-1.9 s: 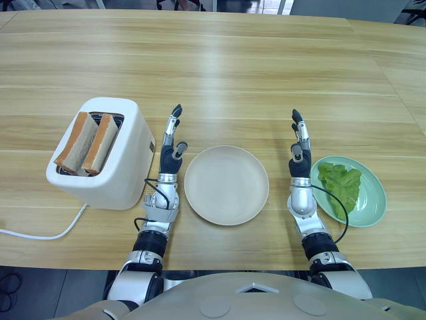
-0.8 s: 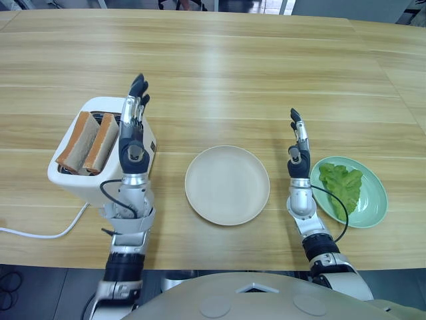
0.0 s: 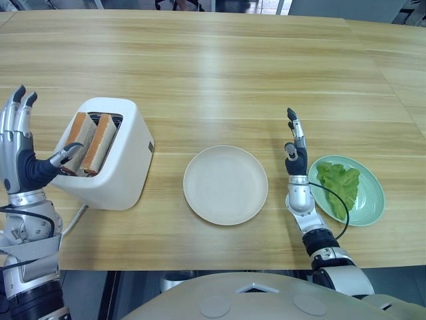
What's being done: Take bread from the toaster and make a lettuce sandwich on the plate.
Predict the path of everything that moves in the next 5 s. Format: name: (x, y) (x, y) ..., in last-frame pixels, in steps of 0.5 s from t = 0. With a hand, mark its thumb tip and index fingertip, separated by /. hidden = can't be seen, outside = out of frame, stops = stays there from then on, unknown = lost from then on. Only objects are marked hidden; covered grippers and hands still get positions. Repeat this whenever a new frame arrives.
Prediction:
slice of bread: (80, 145) (80, 145) (80, 143) (79, 141) (79, 139) (65, 117) (44, 63) (212, 138) (236, 177) (236, 186) (242, 179)
hand on the left: (81, 145)/(35, 94) (84, 159)/(43, 119) (81, 152)/(49, 124) (78, 146)/(55, 129) (75, 139)/(61, 134) (47, 114)/(35, 111) (1, 80)/(0, 67) (190, 129)/(191, 118) (228, 162)/(227, 153) (228, 171)/(226, 163) (226, 180)/(233, 149)
hand on the right: (288, 147)/(290, 123) (290, 147)/(291, 125) (288, 148)/(290, 125) (286, 148)/(289, 126) (284, 149)/(288, 127) (282, 149)/(288, 127) (280, 145)/(286, 123) (291, 139)/(297, 118) (313, 143)/(319, 119) (317, 143)/(324, 119) (325, 149)/(333, 123)

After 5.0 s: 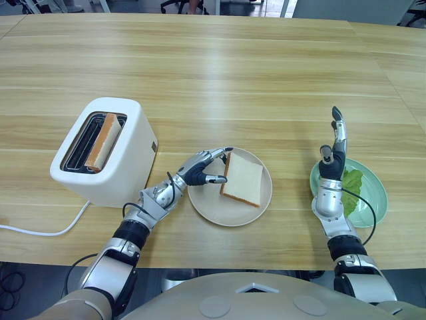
slice of bread: (242, 179) (240, 181) (238, 184) (237, 185) stops
green lettuce leaf: (340, 187) (341, 188) (342, 188) (344, 188) (349, 186) (349, 180) (340, 166) (282, 165) (246, 169) (238, 179) (234, 183)
hand on the left: (226, 180)/(233, 149) (226, 184)/(233, 144) (226, 187)/(232, 140) (226, 190)/(233, 137) (227, 191)/(233, 137) (227, 191)/(232, 137) (223, 186)/(227, 130) (212, 176)/(211, 114) (188, 160)/(174, 91) (142, 145)/(105, 74) (116, 156)/(78, 108)
hand on the right: (325, 149)/(333, 123) (329, 164)/(342, 137) (332, 179)/(350, 150) (337, 191)/(355, 166) (347, 192)/(352, 179) (350, 187)/(352, 175) (343, 176)/(345, 163) (287, 173)/(285, 161) (252, 178)/(249, 167) (240, 194)/(237, 176) (232, 211)/(228, 164)

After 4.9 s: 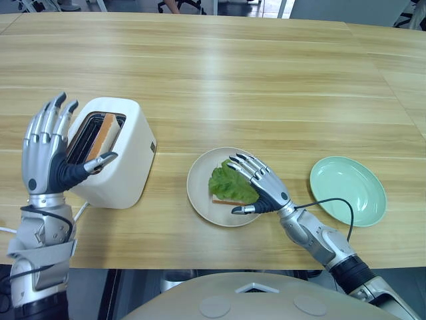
slice of bread: (104, 145) (100, 144) (97, 142) (90, 135) (80, 113) (113, 96) (192, 132) (232, 167) (236, 174) stops
hand on the left: (117, 155)/(77, 101) (110, 160)/(82, 132) (98, 155)/(81, 143) (83, 141)/(72, 133) (64, 116)/(50, 110) (87, 98)/(75, 90) (172, 125)/(166, 115) (222, 151)/(218, 142) (228, 157)/(225, 149) (229, 159)/(225, 151) (224, 160)/(222, 132)
hand on the right: (232, 211)/(228, 164) (233, 211)/(229, 162) (232, 214)/(227, 164) (230, 216)/(226, 165) (228, 214)/(224, 164) (237, 203)/(238, 153) (260, 185)/(271, 133) (263, 199)/(267, 145) (250, 227)/(239, 174) (238, 235)/(223, 189) (235, 228)/(221, 188)

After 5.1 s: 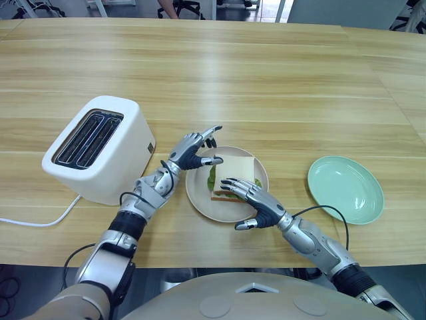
slice of bread: (234, 183) (234, 183) (234, 183) (234, 183) (233, 168) (230, 147) (229, 133) (232, 130) stops
slice of bread: (234, 175) (235, 174) (237, 173) (237, 173) (236, 158) (233, 137) (232, 123) (236, 119) stops
green lettuce leaf: (234, 181) (234, 181) (236, 181) (236, 181) (235, 167) (233, 145) (232, 131) (235, 127) stops
beige plate: (227, 184) (228, 184) (228, 185) (228, 185) (227, 168) (225, 145) (225, 131) (228, 127) stops
hand on the left: (222, 160)/(222, 127) (215, 182)/(217, 126) (206, 191)/(206, 173) (206, 245)/(210, 243) (212, 217)/(215, 214) (217, 186)/(218, 183) (220, 169)/(221, 165) (214, 164)/(219, 156) (174, 136)/(182, 111) (181, 144)/(178, 116) (187, 135)/(184, 107)
hand on the right: (235, 227)/(221, 187) (237, 225)/(223, 184) (271, 211)/(260, 158) (263, 237)/(257, 229) (248, 215)/(244, 208) (240, 188)/(237, 182) (236, 172)/(234, 166) (242, 163)/(241, 148) (285, 145)/(282, 119) (302, 142)/(304, 121) (308, 137)/(308, 107)

